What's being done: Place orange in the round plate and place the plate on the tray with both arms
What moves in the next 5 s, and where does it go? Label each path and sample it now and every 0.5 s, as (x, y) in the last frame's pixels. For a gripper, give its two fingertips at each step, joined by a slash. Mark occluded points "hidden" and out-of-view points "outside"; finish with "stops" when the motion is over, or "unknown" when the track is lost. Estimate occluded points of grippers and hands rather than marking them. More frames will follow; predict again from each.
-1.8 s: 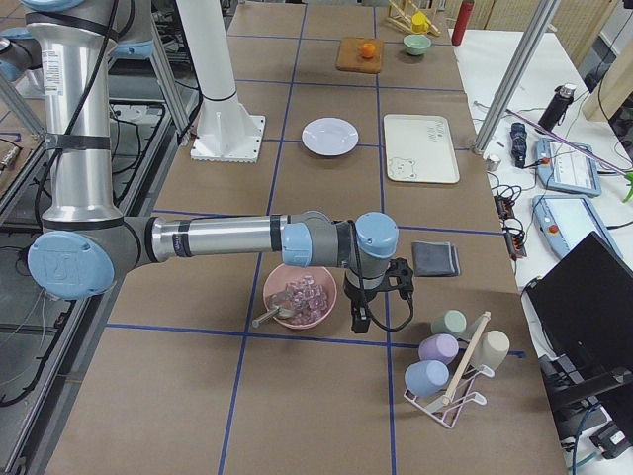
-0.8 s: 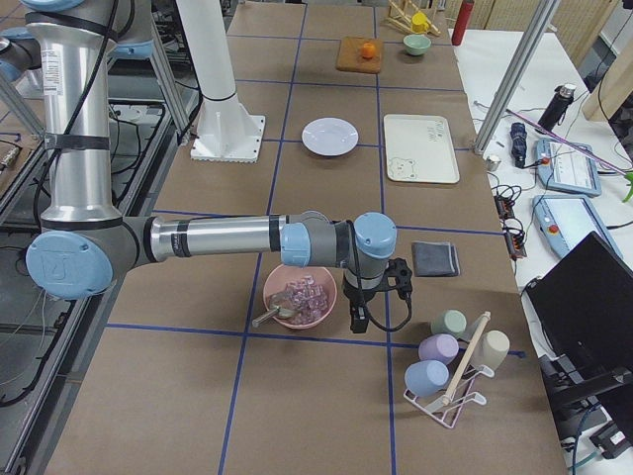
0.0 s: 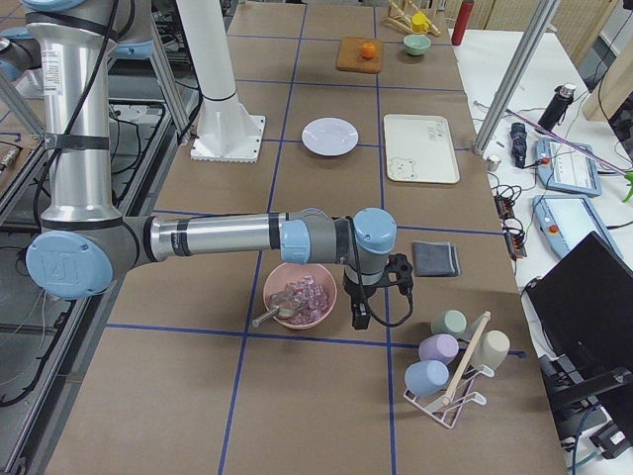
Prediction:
robot's left gripper: outside/(360, 1) outside/(360, 6) outside/(359, 6) outside/(361, 6) (367, 13)/(365, 21) (369, 28)/(368, 37) (371, 36)/(370, 45) (371, 42)/(369, 51) (369, 44)/(368, 54) (368, 47)/(366, 57) (369, 49)/(368, 57)
robot's right gripper: (351, 291)/(356, 324) (353, 288)/(359, 321) (353, 286)/(359, 319) (353, 283)/(359, 316) (354, 278)/(361, 310) stops

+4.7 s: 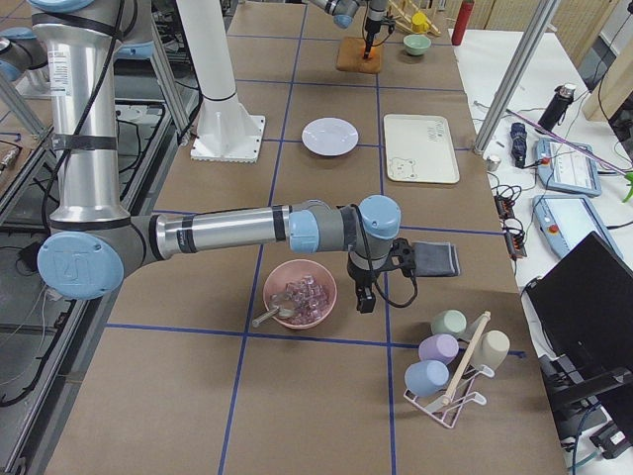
orange: (367, 51) (364, 62) (361, 72) (355, 91) (346, 112) (340, 122) (336, 127) (333, 131) stops
robot's left gripper: (367, 48)/(366, 57) (371, 50)/(371, 57) (366, 65)/(369, 71) (350, 91)/(355, 98) (343, 115)/(348, 125) (334, 124)/(339, 133) (328, 130)/(332, 140) (328, 132)/(332, 142) (328, 132)/(332, 143) (328, 130)/(332, 143) (329, 122)/(335, 134)
robot's right gripper: (353, 276)/(361, 308) (353, 276)/(361, 308) (354, 275)/(361, 307) (355, 273)/(363, 304) (355, 270)/(362, 302) (355, 268)/(363, 299) (355, 268)/(362, 299) (354, 268)/(362, 299) (354, 268)/(362, 299) (354, 268)/(362, 299) (356, 262)/(362, 293)

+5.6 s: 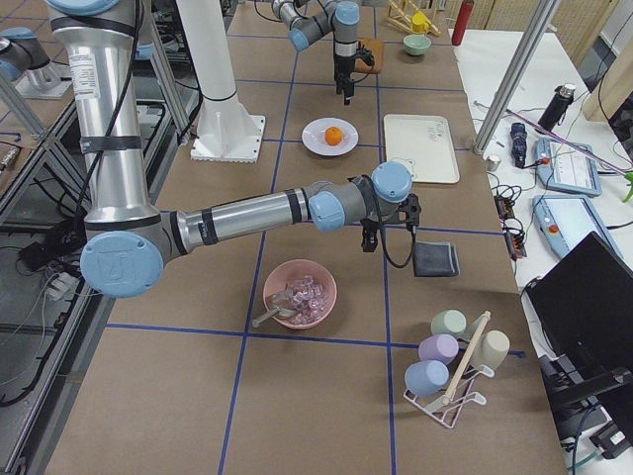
orange: (333, 136) (333, 136) (333, 136) (333, 136) (333, 136) (333, 136) (333, 136) (335, 134) (341, 130) (350, 126) (364, 123)
round white plate: (329, 137) (329, 137) (329, 137) (329, 137) (329, 137) (329, 137) (329, 137) (331, 134) (334, 129) (343, 125) (357, 121)
robot's left gripper: (339, 97)/(345, 107) (348, 89)/(355, 99) (353, 85)/(360, 95) stops
robot's right gripper: (365, 215)/(365, 245) (361, 184)/(358, 210) (345, 160)/(339, 184) (337, 143)/(328, 166) (332, 136)/(323, 158) (331, 139)/(322, 160) (328, 138)/(320, 158) (329, 136)/(322, 154) (328, 138)/(326, 143) (330, 130)/(330, 131) (336, 123)/(336, 124)

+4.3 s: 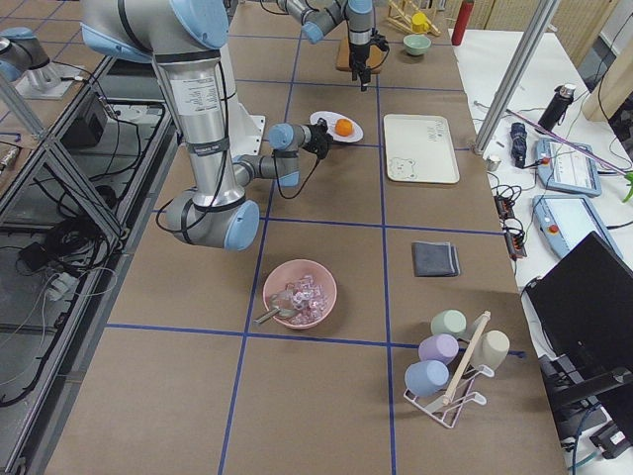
orange: (343, 128) (357, 124) (371, 121) (385, 118) (403, 127) (421, 137) (430, 143) stops
round white plate: (336, 127) (350, 123) (364, 119) (378, 115) (396, 124) (414, 133) (423, 139) (421, 140) stops
robot's left gripper: (355, 82)/(363, 92) (354, 82)/(362, 92) (354, 79)/(362, 88) (346, 64)/(354, 73) (344, 59)/(352, 67) (345, 58)/(352, 66) (345, 59)/(353, 66) (345, 58)/(353, 66) (346, 59)/(353, 67) (353, 55)/(358, 64) (363, 41)/(364, 52)
robot's right gripper: (328, 135)/(328, 136) (333, 126)/(332, 127) (342, 121)/(342, 122) (363, 120)/(362, 121) (392, 120)/(391, 121) (404, 131)/(403, 132) (405, 136)/(403, 138) (400, 120)/(387, 135) (383, 123)/(370, 141) (373, 133)/(364, 155) (388, 163)/(384, 186)

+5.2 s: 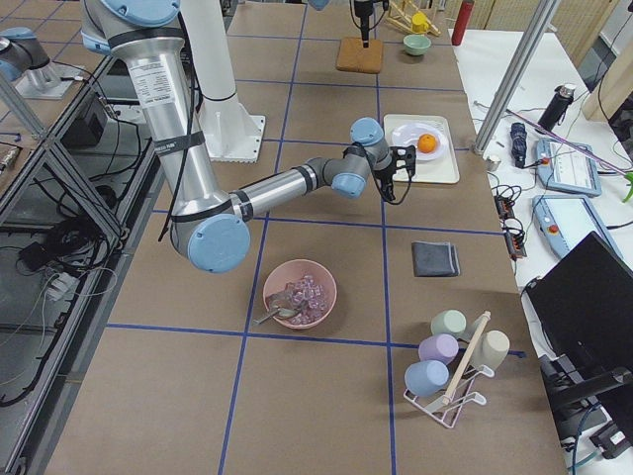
robot's left gripper: (366, 36)/(366, 47) (373, 19)/(370, 30) (376, 6)/(370, 16) (372, 7)/(367, 16) (368, 2)/(364, 11) outside/(365, 4) outside outside stops
robot's right gripper: (394, 176)/(393, 200) (396, 209)/(403, 235) (395, 239)/(407, 267) (385, 251)/(398, 280) (380, 257)/(393, 286) (375, 260)/(386, 290) (370, 263)/(381, 293) (372, 266)/(382, 296) (368, 269)/(379, 297) (368, 265)/(379, 294) (370, 261)/(382, 289)

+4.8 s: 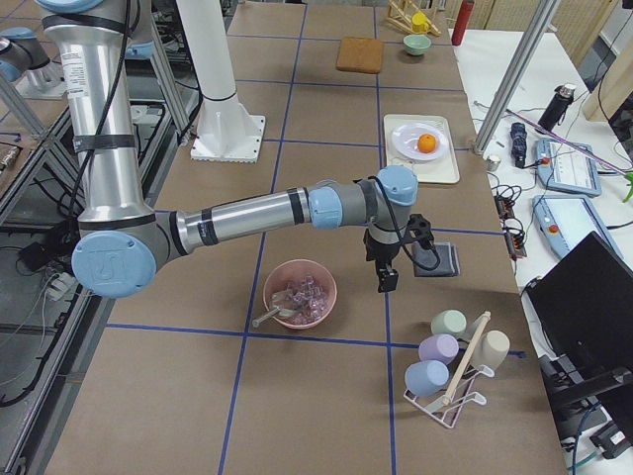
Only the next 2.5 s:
robot's right gripper: (370, 262)/(382, 290) (372, 258)/(383, 287) (373, 255)/(385, 283) (374, 251)/(386, 279) stops

